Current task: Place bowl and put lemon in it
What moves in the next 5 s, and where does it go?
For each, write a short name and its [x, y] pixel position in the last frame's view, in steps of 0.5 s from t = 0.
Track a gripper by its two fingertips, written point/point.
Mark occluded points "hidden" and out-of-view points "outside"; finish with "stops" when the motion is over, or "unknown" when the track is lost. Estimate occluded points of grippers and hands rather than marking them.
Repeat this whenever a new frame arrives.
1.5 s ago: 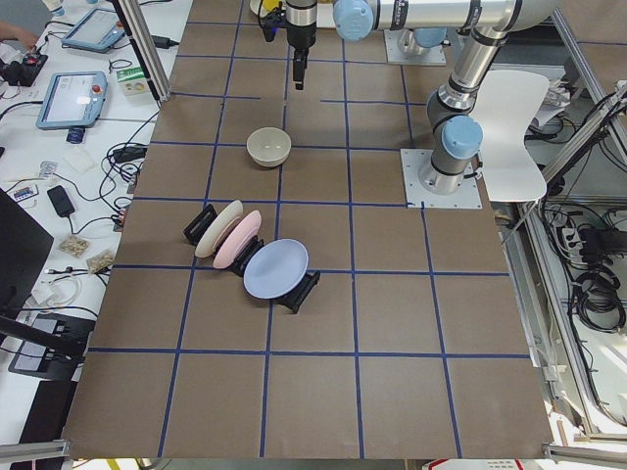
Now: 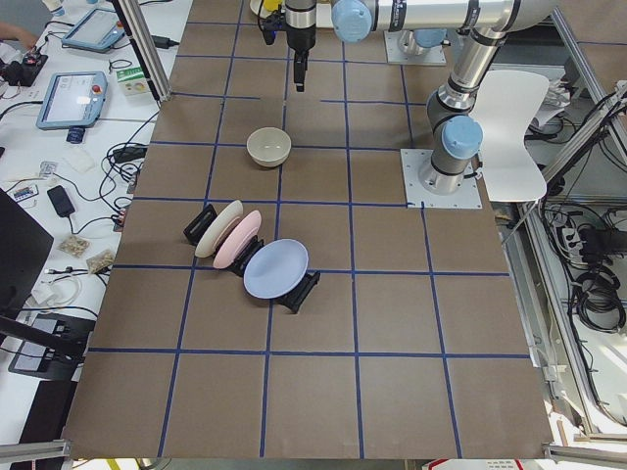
cream bowl: [268, 147] [268, 147] [268, 147] [268, 147] [268, 147] [268, 147] [268, 147] [265, 130] [262, 111] [265, 96] [277, 86]
robot's left gripper: [301, 92]/[304, 73] [300, 93]/[303, 74] [295, 102]/[296, 82] [269, 136]/[272, 115] [257, 158]/[261, 137] [256, 169]/[260, 147] [257, 174]/[261, 156] [254, 166]/[255, 164] [254, 147]/[254, 147] [269, 103]/[269, 103] [279, 97]/[279, 97]
robot's right gripper: outside outside outside outside outside [279, 8]/outside [278, 11]/[277, 2] [277, 9]/[277, 3] outside outside outside

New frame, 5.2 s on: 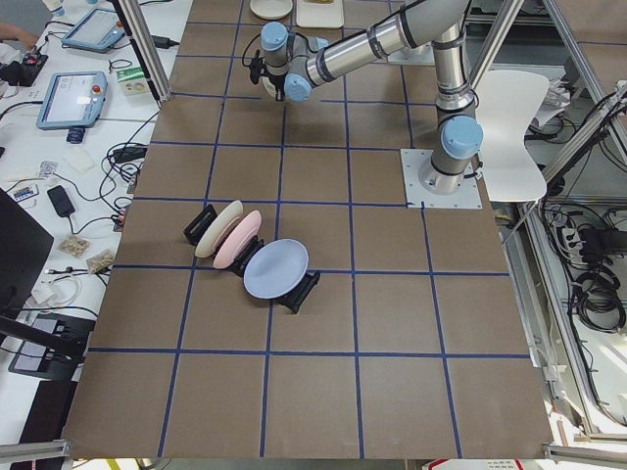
yellow lemon: hidden hidden hidden hidden [283, 38] [276, 66] [278, 86] [282, 90] stops
robot's left gripper: [282, 101]/[282, 101] [282, 106]/[282, 106] [279, 112]/[280, 100] [268, 102]/[272, 84] [279, 90]/[284, 71] [299, 95]/[302, 75] [300, 100]/[301, 79] [299, 94]/[302, 74] stops
robot's right gripper: outside outside outside [297, 2]/outside [288, 44]/[290, 37] [284, 80]/[285, 73] [284, 96]/[285, 88] [285, 99]/[286, 90] [280, 88]/[282, 75] [287, 39]/[289, 27] [299, 8]/outside

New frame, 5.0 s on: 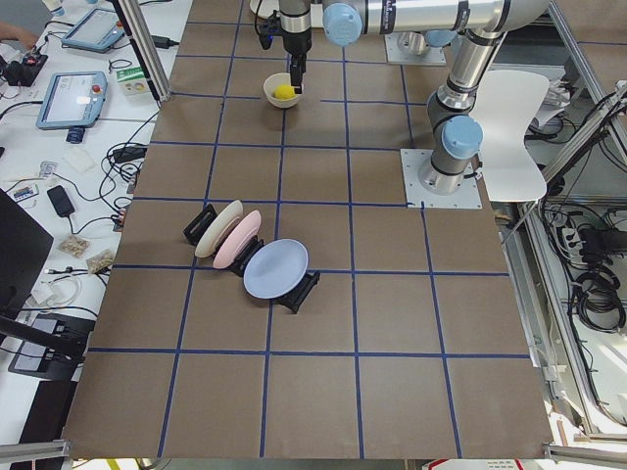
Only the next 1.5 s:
robot's right gripper: [299, 9]/outside outside outside outside

